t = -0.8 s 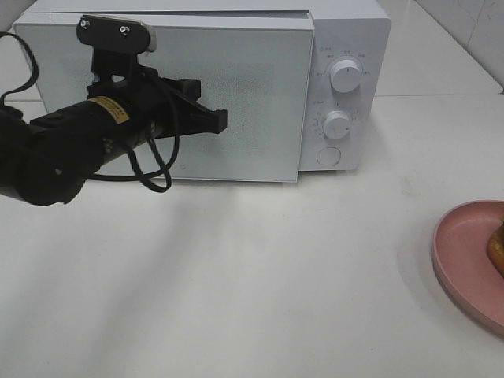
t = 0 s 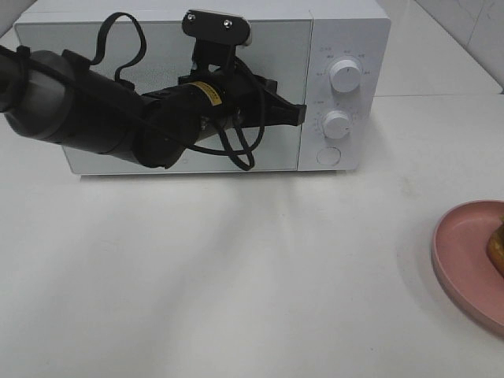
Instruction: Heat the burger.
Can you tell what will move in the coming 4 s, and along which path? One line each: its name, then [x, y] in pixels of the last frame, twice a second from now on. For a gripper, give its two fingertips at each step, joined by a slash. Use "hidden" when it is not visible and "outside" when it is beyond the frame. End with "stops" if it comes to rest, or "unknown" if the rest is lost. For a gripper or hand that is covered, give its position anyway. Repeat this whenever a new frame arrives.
black robot gripper: [304, 115]/[276, 88] [290, 145]/[265, 135] [270, 188]/[236, 183] [209, 249]/[132, 215] [124, 187]/[39, 170] outside outside outside outside

